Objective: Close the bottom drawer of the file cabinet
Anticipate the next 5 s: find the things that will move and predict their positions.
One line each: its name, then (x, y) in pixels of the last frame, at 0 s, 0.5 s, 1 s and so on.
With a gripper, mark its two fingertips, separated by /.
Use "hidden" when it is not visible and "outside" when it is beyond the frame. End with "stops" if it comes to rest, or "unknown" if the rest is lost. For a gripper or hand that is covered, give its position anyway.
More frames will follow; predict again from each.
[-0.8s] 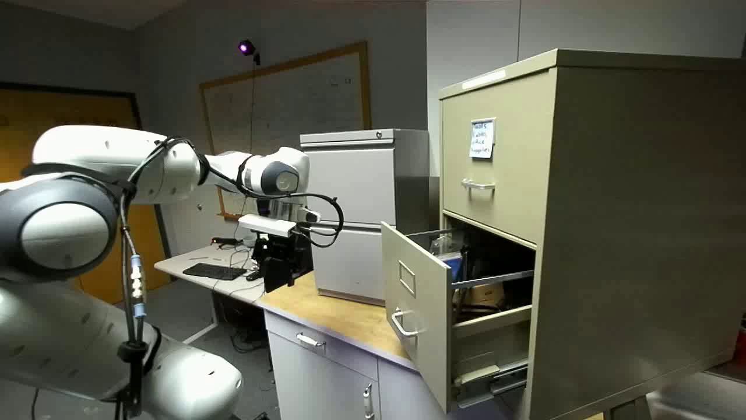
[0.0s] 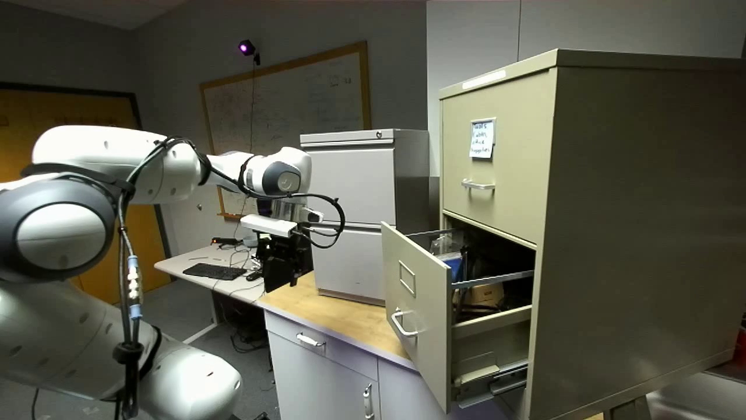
beige metal file drawer: (452, 309) (452, 309) (452, 309) (452, 309) (453, 309) (456, 308) (464, 304) (472, 299) (477, 296) stops
gripper: (293, 285)/(267, 276) (307, 283)/(294, 275) (324, 291)/(323, 289) (350, 293)/(350, 293) (381, 279)/(381, 279) (391, 275)/(391, 275) (402, 272)/(402, 272) (431, 262)/(432, 262) (442, 257)/(442, 257) stops

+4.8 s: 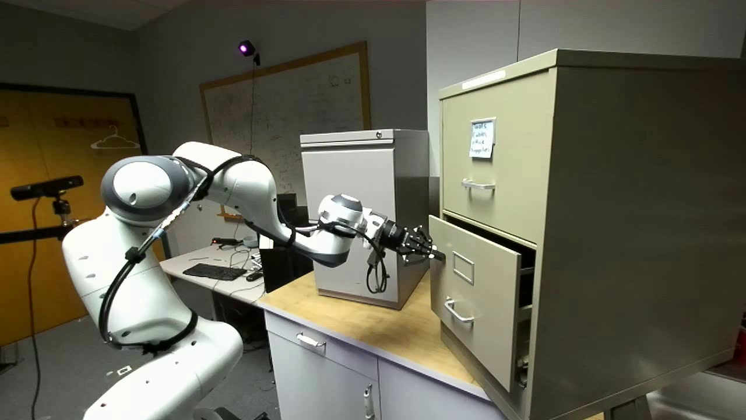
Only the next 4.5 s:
gripper: (444, 256)/(444, 256) (447, 255)/(447, 255) (445, 260)/(445, 259) (444, 261)/(445, 261) (441, 263)/(441, 263) (435, 268)/(436, 268) (415, 280)/(415, 280) (415, 268)/(415, 267) (430, 238)/(430, 237) (446, 229)/(446, 229)

